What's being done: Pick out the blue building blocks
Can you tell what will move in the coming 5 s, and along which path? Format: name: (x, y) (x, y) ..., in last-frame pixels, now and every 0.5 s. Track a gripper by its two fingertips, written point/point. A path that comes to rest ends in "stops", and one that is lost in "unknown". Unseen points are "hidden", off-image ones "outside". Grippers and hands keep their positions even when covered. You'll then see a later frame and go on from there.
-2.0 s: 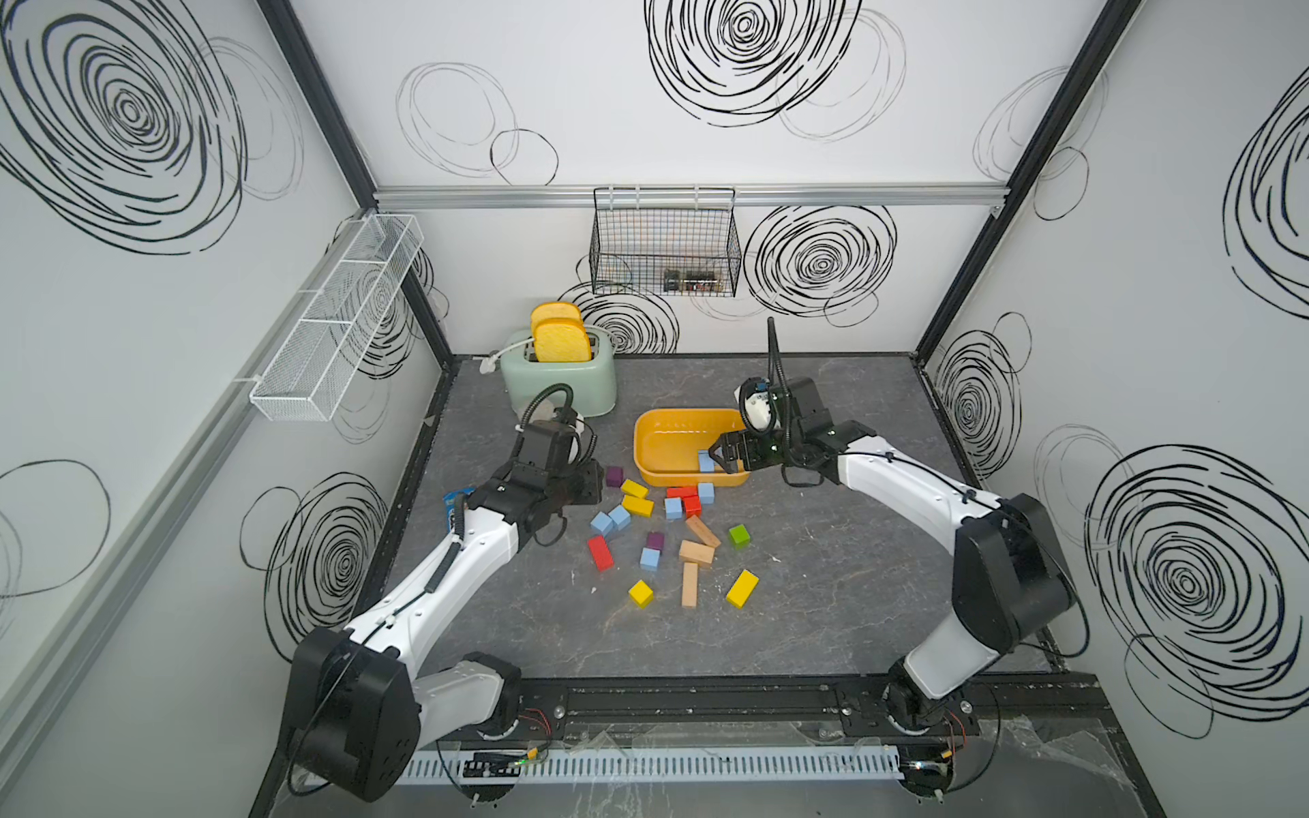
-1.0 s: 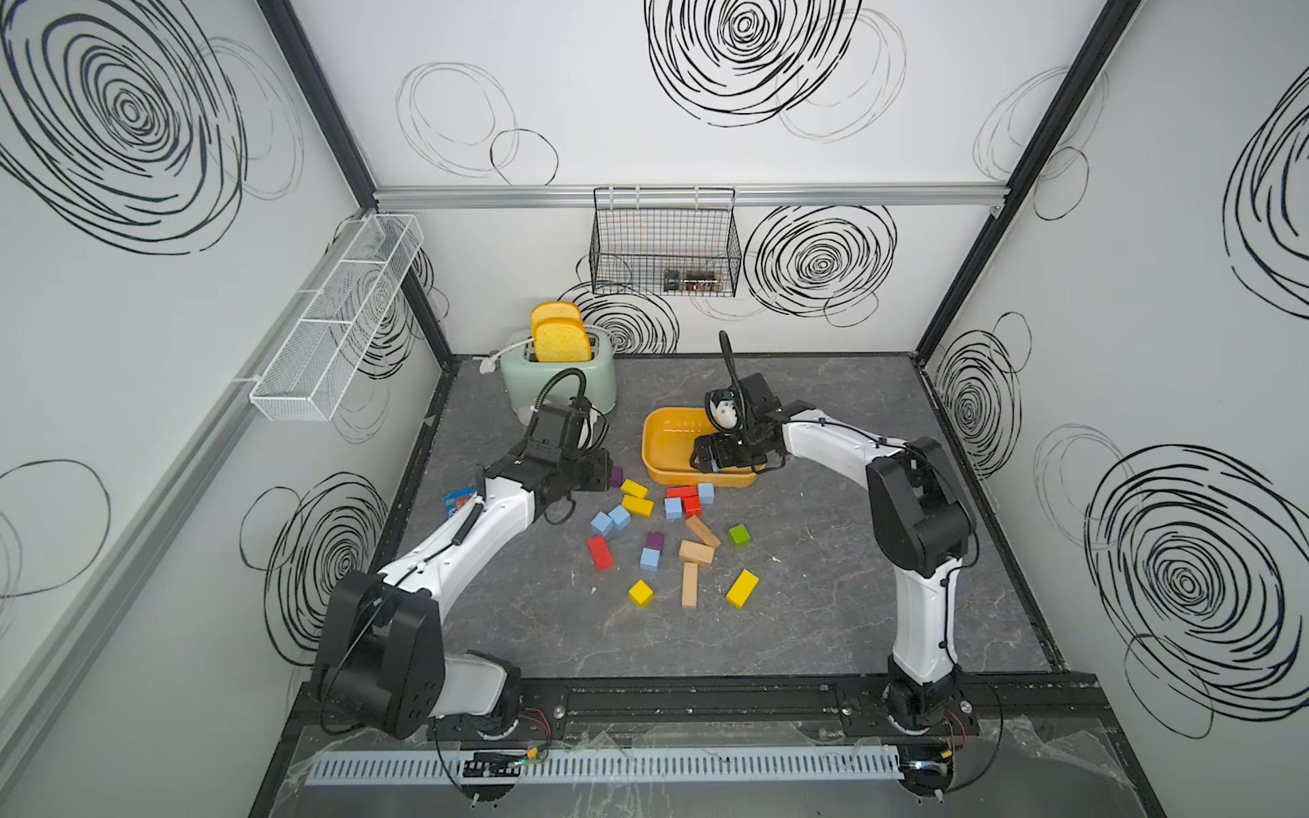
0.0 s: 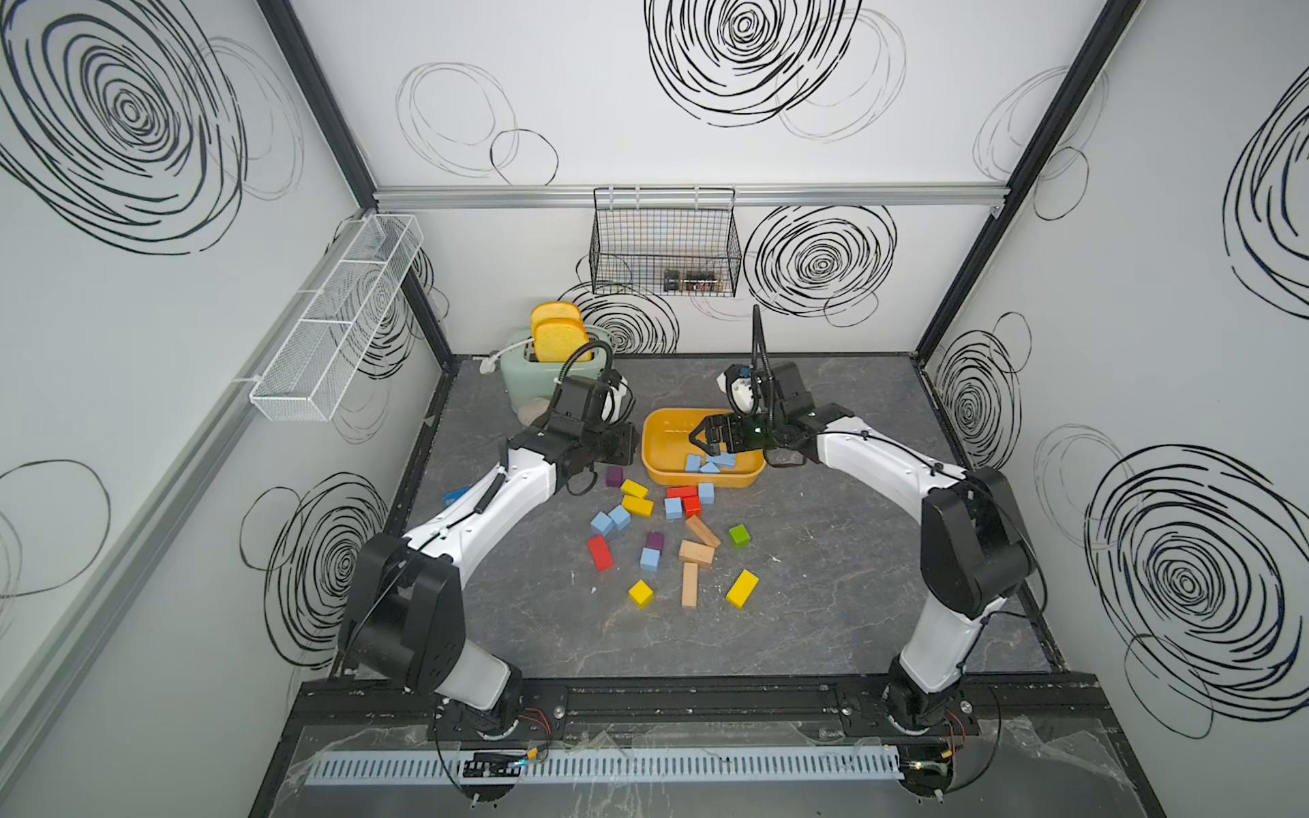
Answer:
left gripper: (630, 444)/(628, 460) (676, 437)/(670, 453) (699, 434)/(693, 450) (705, 434)/(698, 450) (707, 436)/(701, 453) (692, 441)/(686, 462) (667, 446)/(662, 473) (643, 455)/(639, 488) (623, 489)/(621, 521) (617, 503)/(615, 534) (615, 509)/(612, 539)
right gripper: (689, 436)/(712, 454) (722, 455)/(744, 474) (733, 471)/(756, 492) (738, 474)/(760, 496) (740, 474)/(762, 497) (734, 483)/(759, 507) (724, 495)/(753, 521) (716, 507)/(748, 535) (714, 520)/(746, 546) stops

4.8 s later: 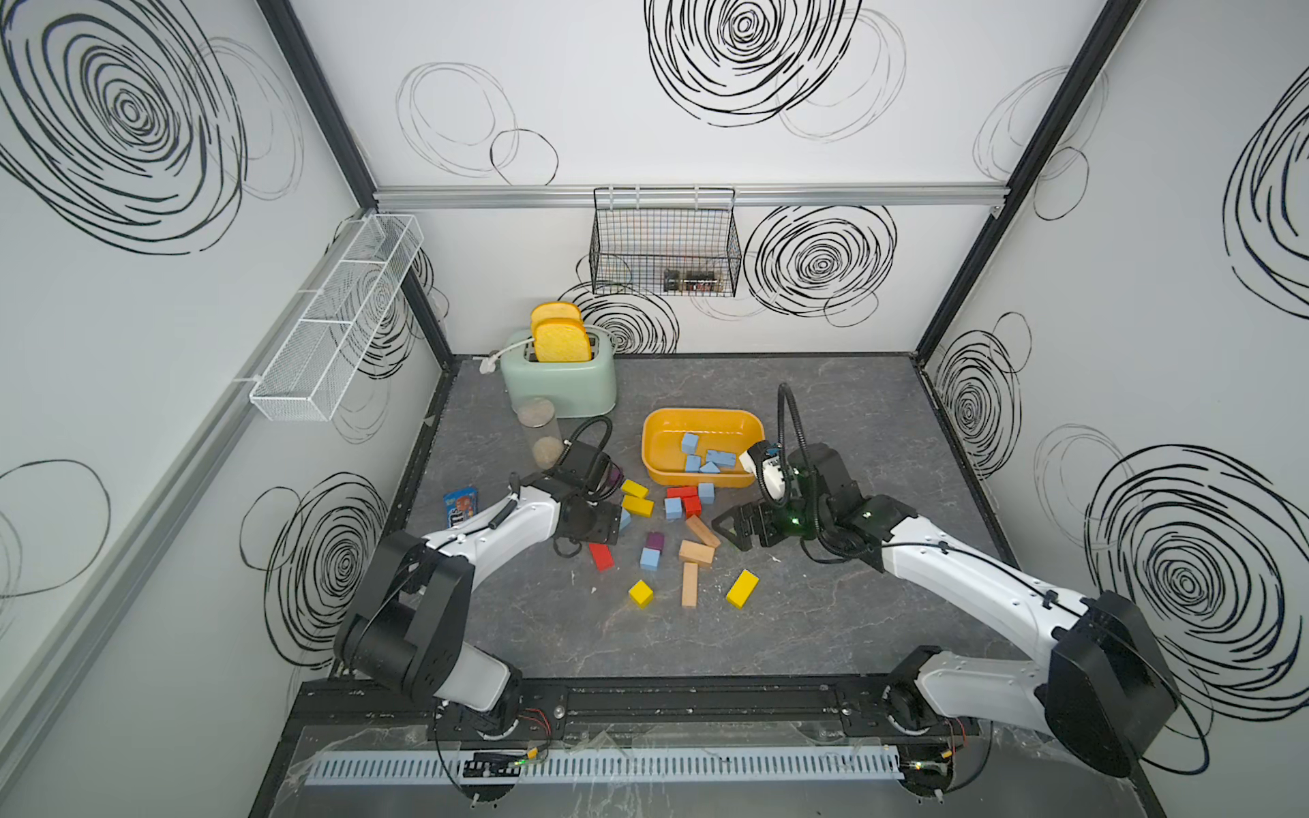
left gripper: (616, 509)/(614, 540) (614, 509)/(611, 537) (612, 513)/(608, 532) (612, 513)/(608, 532) (610, 510)/(606, 529) (608, 500)/(603, 519) (626, 453)/(620, 471) (663, 443)/(657, 460) (682, 442)/(675, 458) stops
right gripper: (714, 524)/(744, 548) (710, 522)/(741, 547) (704, 517)/(732, 542) (704, 517)/(732, 542) (704, 517)/(734, 541) (708, 511)/(739, 536) (728, 491)/(758, 519) stops

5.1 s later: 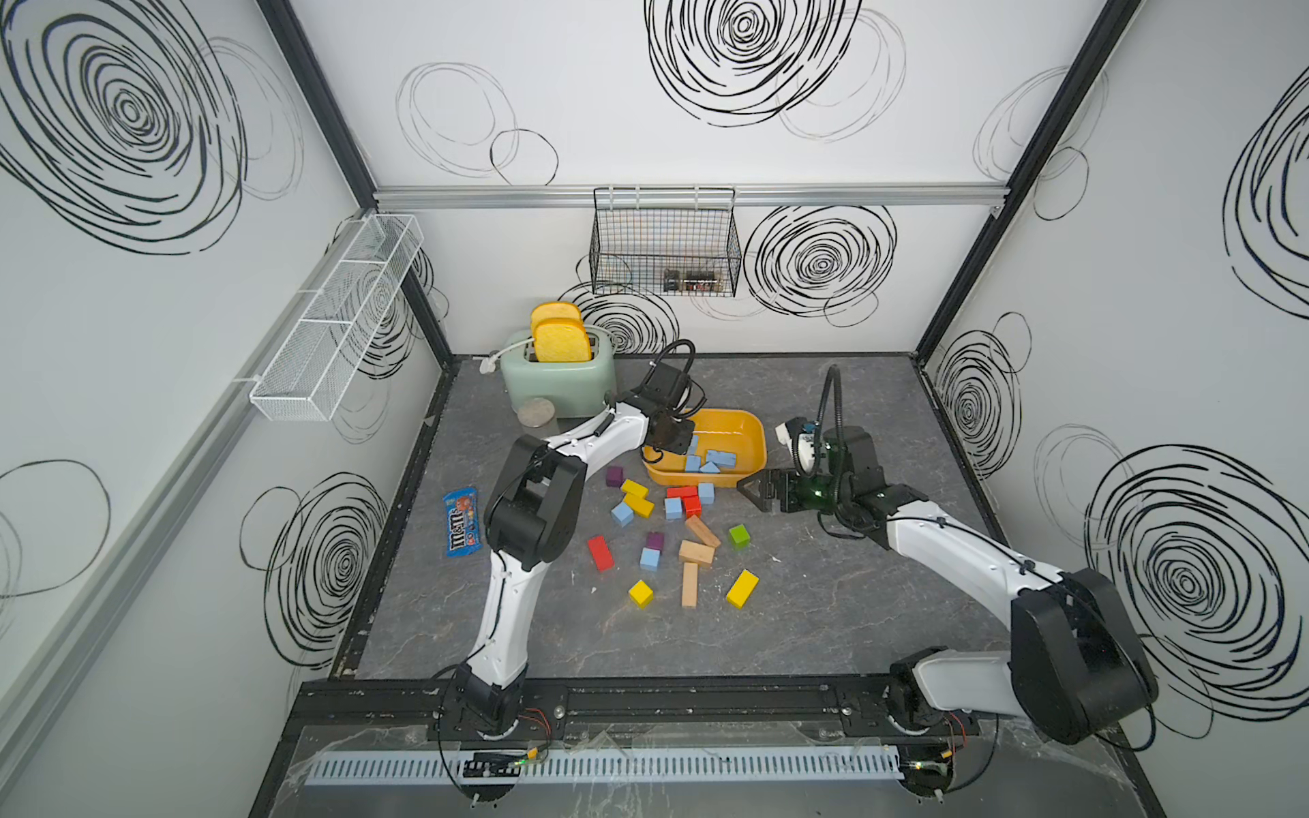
left gripper: (689, 436)/(681, 452) (692, 434)/(683, 455) (694, 432)/(685, 457) (701, 417)/(693, 448) (688, 422)/(680, 454) (640, 457)/(634, 490) (634, 475)/(628, 509) (628, 493)/(622, 527) (633, 503)/(625, 536) stops
right gripper: (734, 487)/(763, 511) (735, 485)/(764, 509) (736, 483)/(765, 508) (739, 480)/(767, 507) (741, 480)/(774, 511) (720, 506)/(755, 536) (718, 514)/(753, 543) stops

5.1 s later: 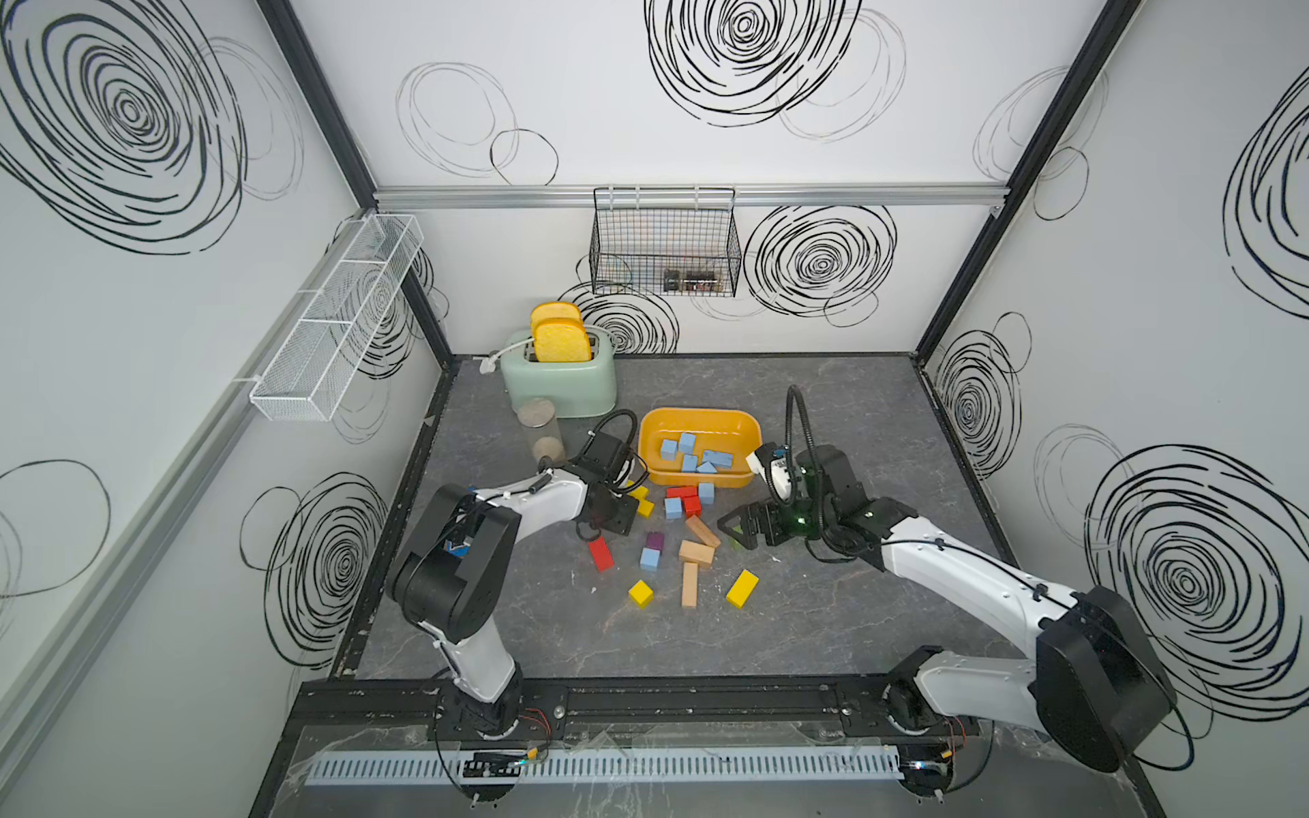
left gripper: (636, 509)/(628, 534) (636, 509)/(628, 528) (636, 509)/(628, 528) (634, 502)/(626, 520) (632, 494)/(624, 513) (648, 468)/(640, 487) (669, 438)/(661, 456) (683, 427)/(675, 444) stops
right gripper: (718, 524)/(749, 548) (718, 524)/(749, 548) (718, 524)/(749, 548) (719, 517)/(751, 544) (720, 511)/(754, 541) (728, 496)/(761, 525) (738, 481)/(769, 507) stops

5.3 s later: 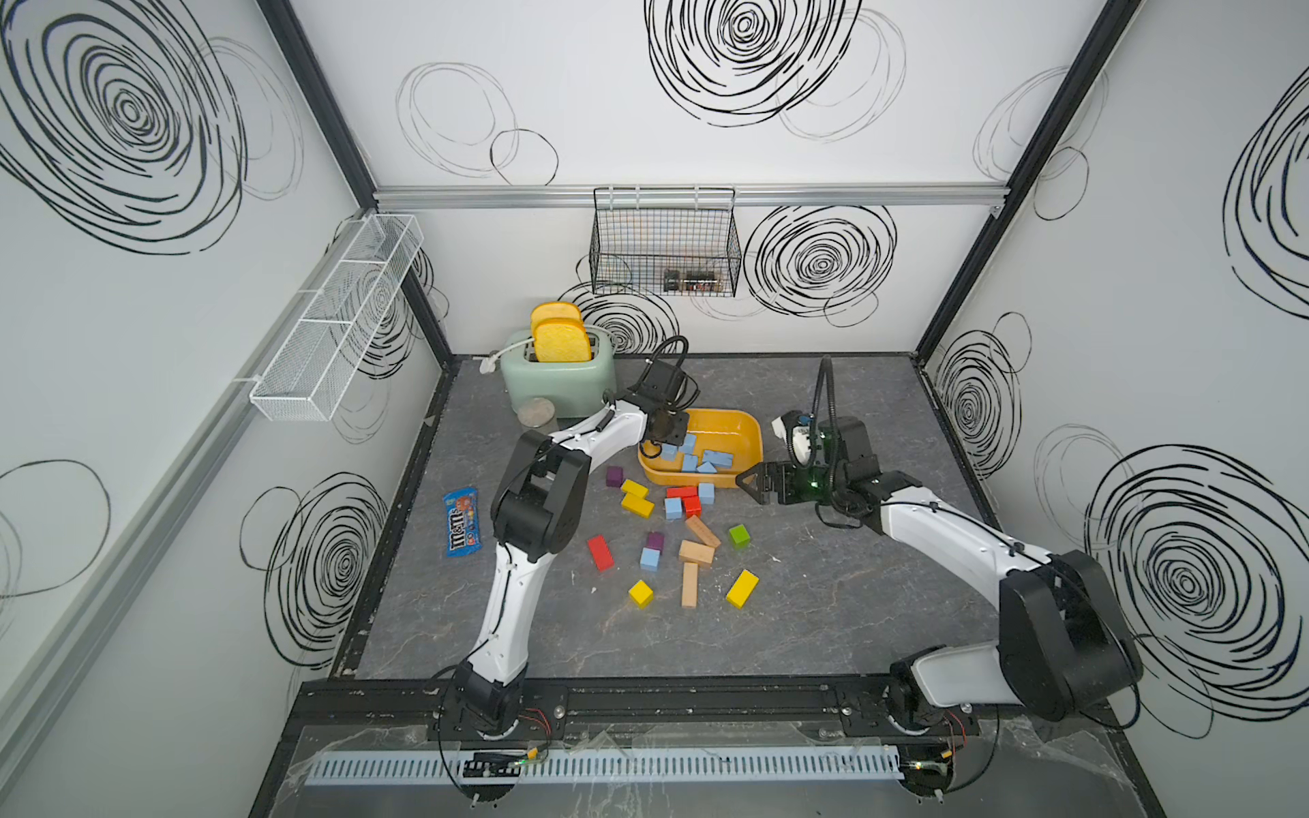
left gripper: (687, 425)/(679, 446) (688, 425)/(680, 451) (689, 425)/(681, 456) (682, 453)/(673, 487) (671, 503)/(661, 538) (675, 539)/(663, 574) (676, 548)/(663, 580) stops
right gripper: (736, 479)/(761, 501) (735, 479)/(763, 504) (735, 480)/(766, 508) (734, 501)/(769, 532) (736, 535)/(772, 568) (738, 553)/(773, 586) stops

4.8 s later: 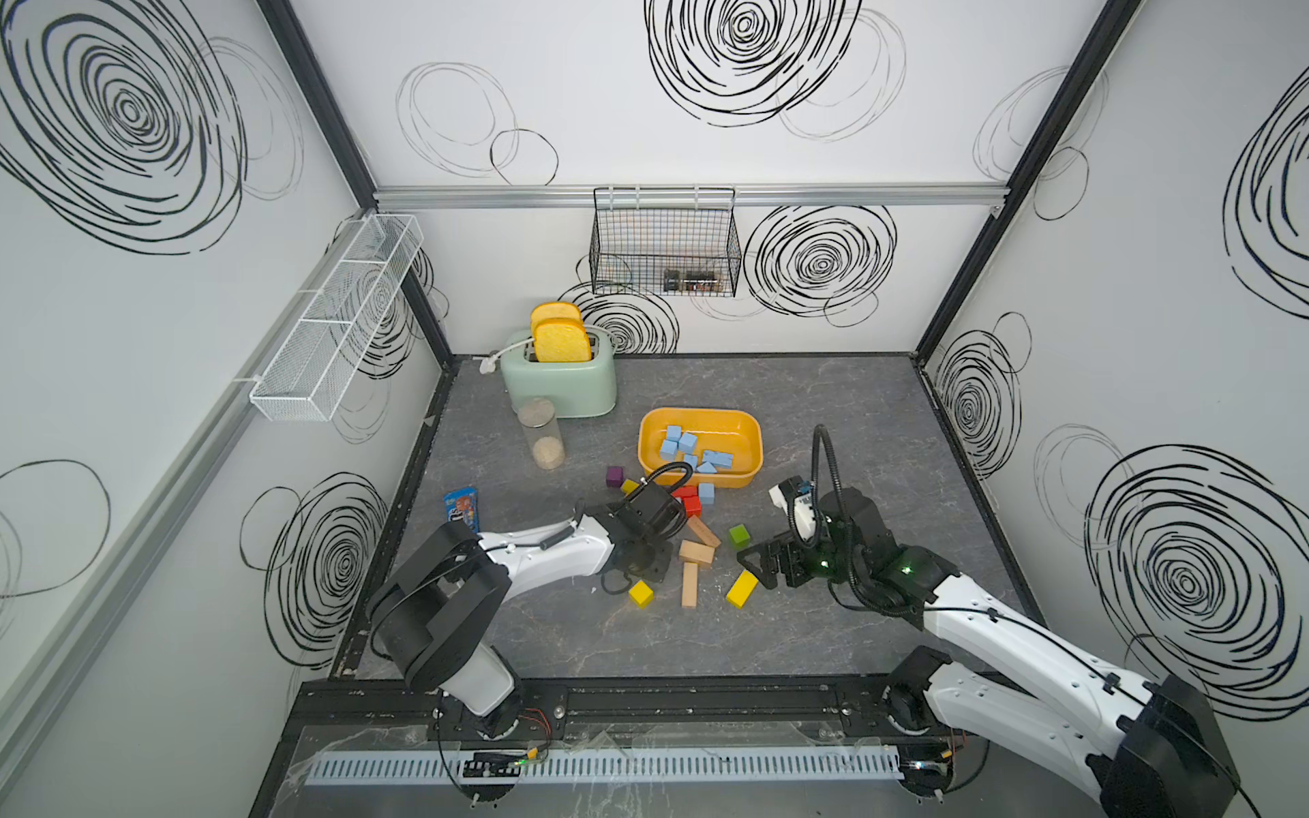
left gripper: (671, 554)/(661, 573) (667, 547)/(658, 565) (661, 521)/(654, 539) (661, 485)/(654, 503) (673, 465)/(665, 481) (690, 451)/(682, 467) (706, 438)/(698, 454) (712, 442)/(704, 458) (714, 441)/(706, 458) (719, 433)/(710, 458) (720, 431)/(712, 458)
right gripper: (736, 556)/(769, 589) (736, 548)/(771, 580) (738, 532)/(771, 565) (744, 511)/(773, 545) (751, 497)/(774, 529) (751, 490)/(773, 522) (751, 485)/(771, 515) stops

